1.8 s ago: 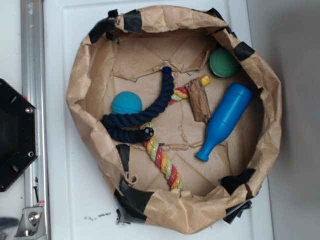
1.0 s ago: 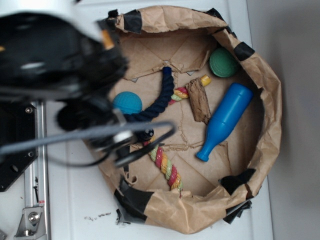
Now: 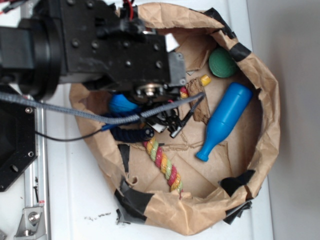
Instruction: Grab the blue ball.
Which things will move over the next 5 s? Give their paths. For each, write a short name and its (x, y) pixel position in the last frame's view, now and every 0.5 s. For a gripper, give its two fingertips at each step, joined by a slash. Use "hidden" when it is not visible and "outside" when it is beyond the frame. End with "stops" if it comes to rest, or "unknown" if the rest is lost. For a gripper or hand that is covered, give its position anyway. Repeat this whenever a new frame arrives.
blue ball: (124, 104) (121, 104) (119, 104) (118, 103) (122, 103) (121, 106) (119, 115) (119, 119) (120, 109) hidden (120, 91)
navy rope: (140, 113) (139, 112) (137, 111) (137, 110) (138, 109) (137, 116) (135, 122) (134, 126) stops
robot's right gripper: (123, 85)/(158, 114) (115, 85)/(150, 112) (109, 72)/(148, 97) (104, 61)/(144, 86) (93, 48)/(136, 68) (118, 73)/(152, 99) (130, 110)/(155, 142) (130, 116)/(147, 140) (139, 115)/(154, 139) (178, 135)/(184, 150) (153, 91)/(161, 117)

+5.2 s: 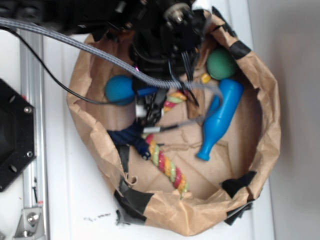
blue ball: (120, 91) (118, 91) (119, 92) (120, 96) (120, 98) (118, 87) (119, 90) (118, 90) (117, 91) (115, 91) (108, 86)
robot's right gripper: (149, 76)/(152, 111) (152, 86)/(133, 125) (139, 97)/(115, 131) (147, 112)/(124, 145) (145, 114)/(132, 134) (169, 96)/(163, 108) (168, 95)/(162, 107) (149, 83)/(137, 110) (140, 90)/(120, 128) (136, 93)/(115, 130) (129, 69)/(112, 107)

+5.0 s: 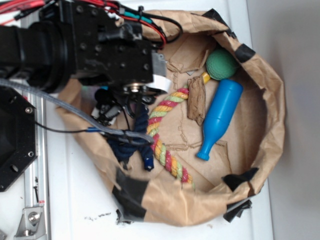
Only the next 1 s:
robot's right gripper: (129, 69)/(112, 107) (124, 65)/(114, 92) (124, 68)/(115, 92)

